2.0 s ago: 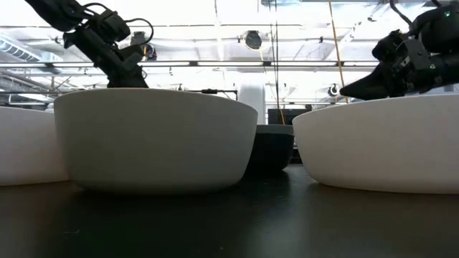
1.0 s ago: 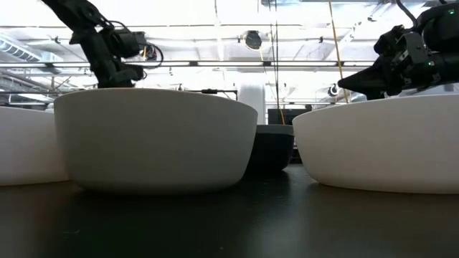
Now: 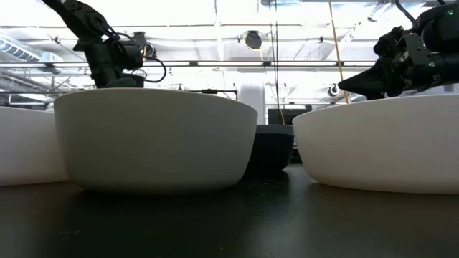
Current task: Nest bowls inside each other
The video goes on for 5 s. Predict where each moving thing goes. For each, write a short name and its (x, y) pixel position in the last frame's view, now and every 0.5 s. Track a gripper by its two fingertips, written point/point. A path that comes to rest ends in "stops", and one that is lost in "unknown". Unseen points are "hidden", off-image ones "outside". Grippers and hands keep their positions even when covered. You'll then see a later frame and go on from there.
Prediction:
white bowl: hidden hidden hidden hidden hidden hidden hidden hidden (118, 95) (105, 75) (95, 50)
left gripper: (122, 133)/(136, 133) (118, 145)/(133, 143) (118, 146)/(131, 145) (118, 147)/(130, 146) (120, 147)/(126, 147) (122, 143)/(125, 143) (121, 127)/(124, 127) (117, 110)/(120, 110) (116, 88)/(119, 88) (97, 70)/(100, 70) (86, 47)/(89, 47)

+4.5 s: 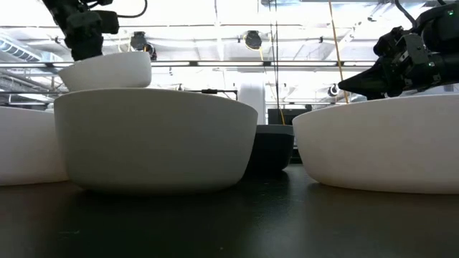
white bowl: (105, 75) (95, 50) (84, 25) (93, 9) (111, 21) (122, 25) (137, 24) (158, 14) (186, 12) (219, 30) (237, 55)
left gripper: (97, 70)/(100, 70) (86, 47)/(89, 47) (76, 23)/(79, 23) (85, 8)/(88, 8) (106, 22)/(109, 22) (120, 28)/(122, 28) (136, 30)/(139, 30) (158, 26)/(161, 26) (185, 28)/(188, 28) (216, 46)/(218, 46) (231, 69)/(233, 69)

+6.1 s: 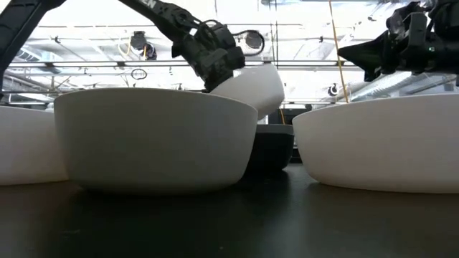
white bowl: (245, 95) (233, 123) (225, 130) (222, 130) (223, 129) stops
black bowl: (254, 153) (234, 153) (225, 153) stops
gray bowl: (254, 143) (234, 143) (225, 142) (222, 141) (223, 140) stops
left gripper: (236, 104)/(238, 104) (228, 127)/(230, 127) (220, 130)/(222, 130) (216, 130)/(218, 130) (217, 130)/(220, 130) (218, 122)/(222, 123) (219, 108)/(222, 109) (210, 73)/(213, 65) (186, 48)/(188, 39) (157, 24)/(159, 18) (130, 7)/(133, 3)
right gripper: (337, 53)/(339, 50) (337, 62)/(339, 59) (337, 65)/(339, 63) stops

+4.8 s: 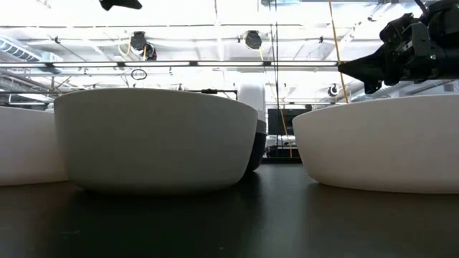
left gripper: (139, 9)/(142, 6) (117, 4)/(120, 0) (113, 8)/(116, 4) (106, 14)/(108, 11) (107, 37)/(108, 34) (107, 59)/(108, 57) (107, 59)/(108, 57) (107, 59)/(108, 57) (106, 68)/(108, 65) stops
right gripper: (338, 70)/(339, 67) (338, 67)/(339, 64) (338, 68)/(339, 65) (338, 70)/(339, 67) (338, 70)/(339, 67) (338, 70)/(339, 67) (338, 70)/(339, 67) (338, 35)/(344, 28) (324, 29)/(338, 12) (333, 30)/(335, 13) (335, 34)/(340, 18)

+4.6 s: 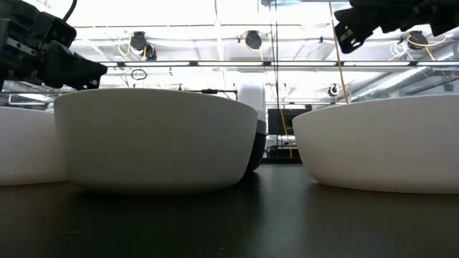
right gripper: (336, 30)/(334, 14) (335, 34)/(341, 19) (342, 64)/(349, 76) (345, 73)/(358, 87) (349, 82)/(366, 98) (352, 96)/(373, 114) (356, 119)/(378, 137) (358, 137)/(381, 154) (355, 134)/(374, 147) (358, 132)/(371, 141) (360, 131)/(368, 136)

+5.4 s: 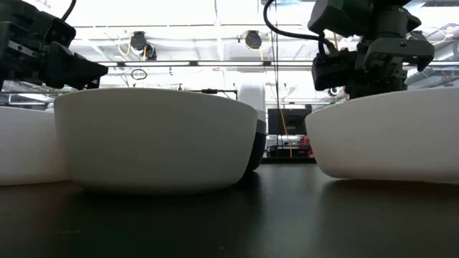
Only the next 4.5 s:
white bowl: (410, 135) (405, 118) (366, 62) (352, 29) (352, 36) (355, 40) (351, 32) (327, 21) (293, 29) (261, 33)
right gripper: (362, 129)/(366, 131) (356, 118)/(360, 120) (331, 72)/(334, 72) (327, 42)/(329, 42) (334, 46)/(337, 45) (339, 46)/(342, 45) (335, 38)/(338, 36) (314, 33)/(317, 31) (286, 44)/(289, 42) (259, 48)/(262, 46)

